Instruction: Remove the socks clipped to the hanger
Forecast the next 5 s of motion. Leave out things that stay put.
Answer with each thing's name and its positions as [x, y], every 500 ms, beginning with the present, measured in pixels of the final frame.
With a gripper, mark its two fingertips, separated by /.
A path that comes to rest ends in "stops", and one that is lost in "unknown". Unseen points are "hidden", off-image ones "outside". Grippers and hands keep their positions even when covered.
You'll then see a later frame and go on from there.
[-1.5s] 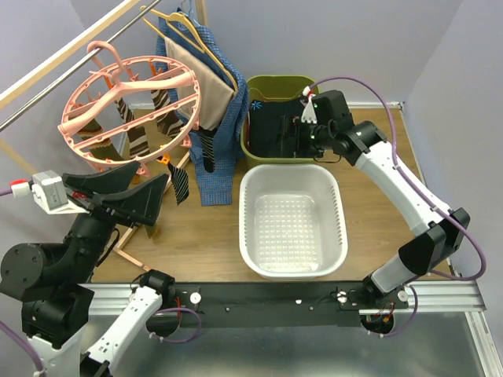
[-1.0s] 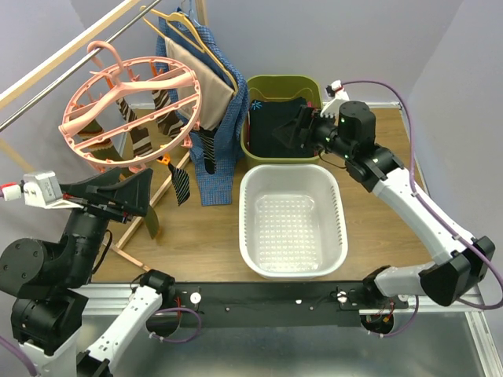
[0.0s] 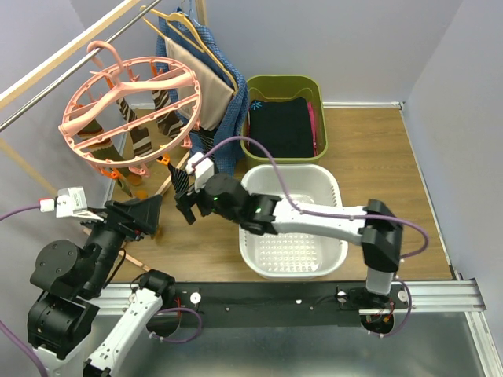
black striped sock: [180, 183] [180, 183] [179, 184] [178, 182] [180, 186] [185, 195] [194, 207] [194, 194] [192, 187] [192, 194] [191, 208]
olive and orange striped sock: [136, 203] [136, 203] [137, 203] [136, 203] [137, 204] [138, 206] [135, 207] [143, 210] [150, 206] [144, 211] [131, 207]
robot's left gripper: [140, 197]/[160, 194] [141, 197]/[161, 194] [150, 195]/[167, 190] [143, 198]/[159, 194] [152, 188]/[170, 182] [156, 187]/[174, 184] [157, 183]/[175, 180] [149, 176]/[166, 168] [147, 174]/[164, 164] [166, 183]/[185, 181] [174, 207]/[190, 223]
robot's right gripper: [179, 203]/[200, 184] [179, 213]/[201, 192] [166, 199]/[189, 178] [171, 192]/[182, 182] [181, 189]/[182, 188] [187, 204]/[187, 204] [195, 212]/[195, 212] [197, 197]/[197, 197] [199, 187]/[199, 187] [194, 197]/[194, 197] [190, 214]/[190, 214]

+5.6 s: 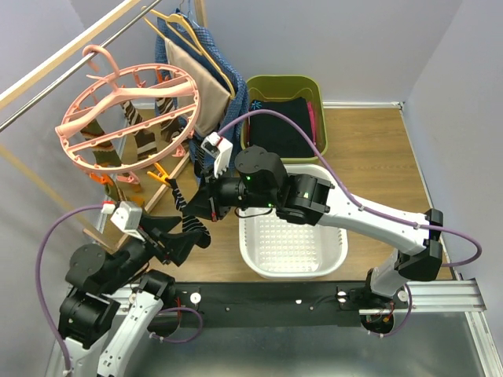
black striped sock: [189, 218] [180, 214] [174, 212] [174, 214] [175, 214] [175, 214] [175, 215] [185, 226] [191, 229] [195, 221] [204, 202]
black striped sock: [200, 159] [202, 159] [203, 159] hidden hidden hidden hidden hidden [203, 149] stops
olive and orange striped sock: [122, 207] [122, 207] [122, 206] [121, 205] [118, 207] [119, 205] [119, 207] [115, 214] [123, 212] [127, 209] [133, 209]
robot's left gripper: [183, 217]/[201, 230] [191, 219]/[200, 225] [191, 222]/[191, 222] [191, 221]/[191, 221] [192, 221]/[192, 221] [192, 221]/[192, 221] [192, 222]/[192, 222] [198, 227]/[198, 227] [204, 232]/[204, 232] [206, 232]/[206, 232] [215, 205]/[215, 205]
robot's right gripper: [183, 211]/[183, 211] [173, 212]/[173, 211] [173, 196]/[188, 182] [157, 183]/[178, 163] [149, 186]/[167, 166] [141, 180]/[154, 165] [142, 178]/[147, 172] [143, 176]/[146, 173] [144, 191]/[161, 172] [198, 198]/[219, 178] [265, 202]/[291, 189]

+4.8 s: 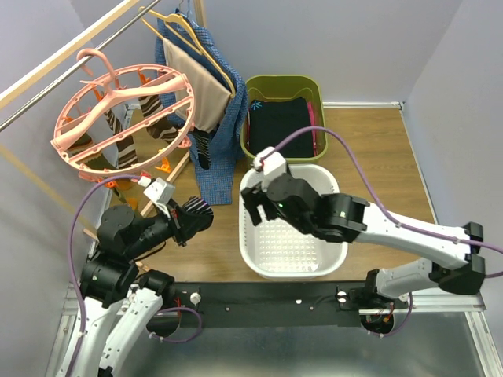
black striped sock: [198, 212] [212, 188] [266, 184] [279, 198] [293, 212] [296, 218] stops
black striped sock: [203, 148] [204, 149] [207, 152] [204, 154] [202, 156] [202, 157] stops
olive and orange striped sock: [127, 207] [141, 210] [137, 208] [134, 209] [131, 209] [127, 211] [124, 212] [127, 212] stops
robot's left gripper: [211, 216]/[211, 216] [224, 194]/[224, 194] [274, 190]/[274, 190] [294, 198]/[294, 198] [291, 206]/[310, 215] [272, 196]/[290, 204] [225, 199]/[236, 212] [201, 214]/[210, 225] [200, 222]/[205, 225] stops
robot's right gripper: [245, 202]/[269, 186] [276, 203]/[303, 192] [287, 204]/[314, 197] [323, 202]/[352, 202] [326, 207]/[354, 207] [305, 209]/[332, 206] [259, 191]/[283, 183] [212, 180]/[230, 164] [198, 175]/[210, 162] [197, 178]/[207, 167] [195, 172]/[201, 166]

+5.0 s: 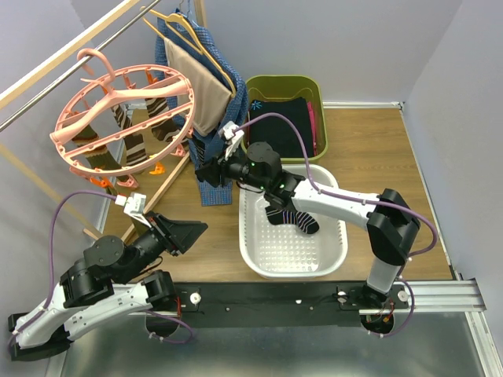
black striped sock: [200, 159] [199, 168] [201, 182] [201, 190] [200, 194] [196, 196] [194, 197] [195, 197] [195, 197] [195, 197] [202, 214]
olive and orange striped sock: [130, 211] [130, 210] [125, 207] [120, 205] [114, 203] stops
robot's left gripper: [201, 222]/[206, 224] [203, 221]/[210, 223] [208, 221]/[221, 223] [209, 222]/[224, 223] [204, 222]/[218, 222] [211, 219]/[211, 219] stops
robot's right gripper: [195, 172]/[201, 166] [200, 175]/[200, 175] [200, 189]/[200, 189] [201, 200]/[201, 200] [203, 207]/[203, 207] [202, 212]/[202, 212] [196, 194]/[205, 185] [180, 175]/[195, 156] [166, 174]/[177, 157] [162, 165]/[168, 158] [165, 158]/[165, 158]

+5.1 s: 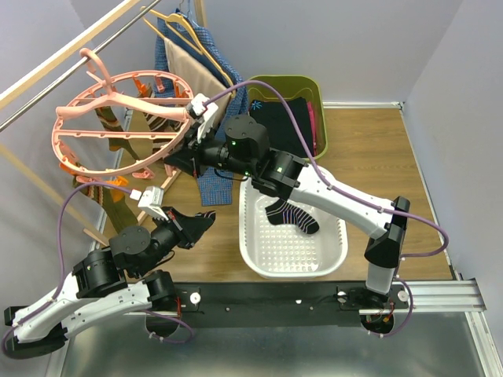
black striped sock: [204, 218] [204, 218] [206, 221] [209, 228] [213, 236] [229, 201] [247, 156] [285, 199] [297, 219] stops
olive and orange striped sock: [114, 204] [122, 208] [131, 209] [138, 208] [146, 207] [142, 206] [136, 205] [127, 207] stops
robot's left gripper: [211, 219]/[211, 219] [211, 219]/[211, 219] [210, 222]/[210, 222] [213, 239]/[213, 239] [214, 242]/[214, 242] [205, 231]/[207, 247] [190, 225]/[197, 232] [189, 225]/[196, 230] [187, 224]/[192, 229] [184, 220]/[189, 226] [172, 217]/[174, 223]
robot's right gripper: [165, 159]/[166, 158] [176, 189]/[191, 170] [235, 230]/[244, 203] [230, 252]/[225, 220] [211, 249]/[204, 229] [206, 238]/[206, 238] [249, 159]/[249, 159] [294, 190]/[294, 190] [287, 214]/[301, 212] [268, 192]/[295, 185] [200, 210]/[220, 193]

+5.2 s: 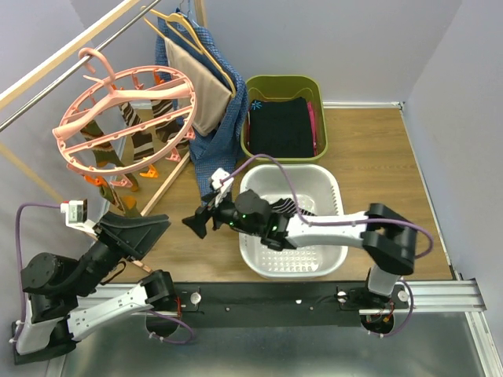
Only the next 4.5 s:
olive and orange striped sock: [126, 207] [130, 208] [137, 208] [156, 202] [188, 198] [210, 190] [217, 187] [220, 185] [222, 183] [223, 182]
robot's left gripper: [165, 215]/[167, 220] [147, 212]/[145, 217] [127, 210]/[123, 216] [125, 210]/[123, 214] [124, 211]/[127, 212] [153, 197]/[165, 191] [160, 183]/[172, 174] [168, 171]/[182, 161] [171, 163]/[187, 153] [167, 156]/[180, 148]
robot's right gripper: [182, 219]/[200, 199] [129, 228]/[146, 204] [134, 218]/[138, 213] [160, 204]/[160, 204] [207, 199]/[207, 199] [234, 191]/[234, 191] [244, 188]/[244, 188] [246, 187]/[246, 187] [248, 187]/[248, 187] [251, 188]/[251, 188]

